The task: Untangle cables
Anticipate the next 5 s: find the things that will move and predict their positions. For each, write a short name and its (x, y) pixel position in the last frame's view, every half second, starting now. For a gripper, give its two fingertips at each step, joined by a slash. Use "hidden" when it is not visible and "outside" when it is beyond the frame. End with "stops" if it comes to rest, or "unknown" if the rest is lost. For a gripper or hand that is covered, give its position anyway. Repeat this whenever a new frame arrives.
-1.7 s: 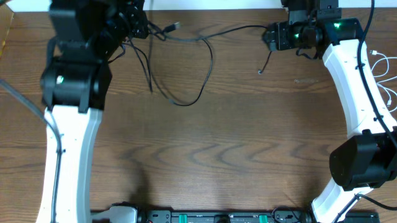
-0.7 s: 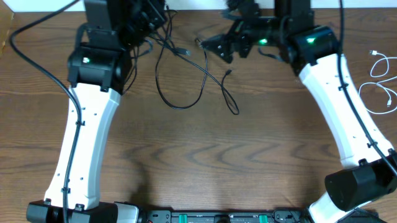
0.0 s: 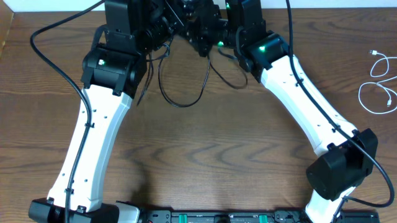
short black cable: (211, 59) (225, 54) (241, 59) (248, 63) (250, 64) (254, 60) (253, 51) (205, 34) (133, 32) (99, 73) (88, 92)
long black cable: (174, 68) (186, 69) (200, 70) (206, 72) (208, 71) (216, 68) (234, 61) (262, 56) (283, 54) (294, 53) (322, 50)
robot's left gripper: (184, 5)/(185, 4) (170, 19)/(198, 7) (191, 32)/(218, 28) (208, 32)/(223, 29) (223, 33)/(228, 32) (223, 31)/(224, 31) (177, 21)/(178, 20) (65, 6)/(66, 6) outside outside (55, 14)/(56, 14)
robot's right gripper: (175, 28)/(178, 24) (199, 19)/(199, 19) (225, 19)/(225, 19) (226, 19)/(226, 19) (226, 20)/(226, 20) (246, 15)/(246, 15) (295, 24)/(295, 24) (312, 27)/(312, 27) (351, 30)/(351, 30) (335, 16)/(335, 16) outside

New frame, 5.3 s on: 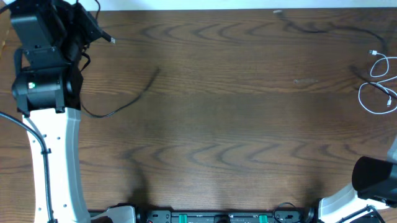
short black cable: (100, 84) (117, 77) (133, 77) (166, 77) (225, 75) (285, 72) (344, 55) (345, 41) (321, 48) stops
long black cable: (354, 46) (386, 65) (383, 84) (382, 90) stops
robot's left gripper: (81, 10)/(82, 9) (94, 12)/(95, 12) (139, 11)/(140, 11) outside outside (136, 9)/outside (128, 13)/(142, 2) (127, 13)/(142, 2) (127, 15)/(143, 6) (125, 19)/(142, 11) (125, 20)/(142, 12)
robot's right gripper: outside outside (282, 11)/(308, 2) (209, 34)/(224, 18) (198, 32)/(202, 25) (248, 17)/(248, 17) outside (379, 23)/outside (331, 25)/(355, 27) (279, 45)/(279, 45) (289, 56)/(289, 56)

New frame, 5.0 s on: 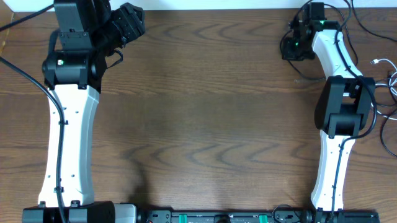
short black cable: (323, 46) (341, 45) (349, 45) (356, 46) stops
robot's left gripper: (125, 20)/(142, 12) (125, 21)/(142, 13) (125, 23)/(143, 14) (122, 26)/(147, 14) (123, 44)/(151, 30) (124, 52)/(152, 37) stops
robot's right gripper: (289, 56)/(289, 56) (330, 65)/(331, 65) (374, 80)/(374, 80) (365, 65)/(371, 68) (337, 42)/(363, 47) (319, 32)/(357, 32) (320, 49)/(359, 49) (299, 30)/(336, 23) (287, 56)/(324, 45) (289, 93)/(326, 83) (284, 117)/(320, 108)

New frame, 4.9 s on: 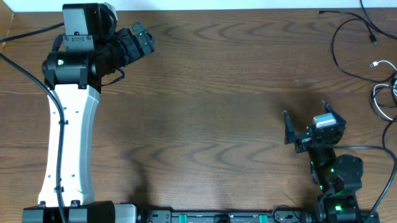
long black cable: (385, 90) (385, 90) (385, 90) (385, 90) (385, 90) (384, 77) (383, 57) (381, 36) (383, 52) (385, 78) (385, 78)
robot's right gripper: (286, 114)/(321, 105) (282, 127)/(315, 118) (280, 133)/(312, 124) (280, 133)/(312, 124) (280, 133)/(312, 124) (280, 133)/(312, 124) (280, 133)/(312, 124) (280, 133)/(312, 124) (280, 133)/(312, 124) (283, 129)/(318, 120) (283, 129)/(318, 120)

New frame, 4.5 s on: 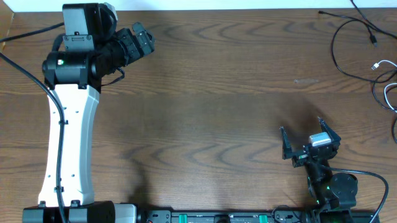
robot's left gripper: (124, 52)/(152, 37) (124, 52)/(152, 37) (124, 52)/(152, 37) (124, 52)/(152, 37) (124, 52)/(152, 37) (104, 44)/(139, 37) (106, 81)/(142, 83) (108, 110)/(143, 111) (114, 126)/(147, 126) stops

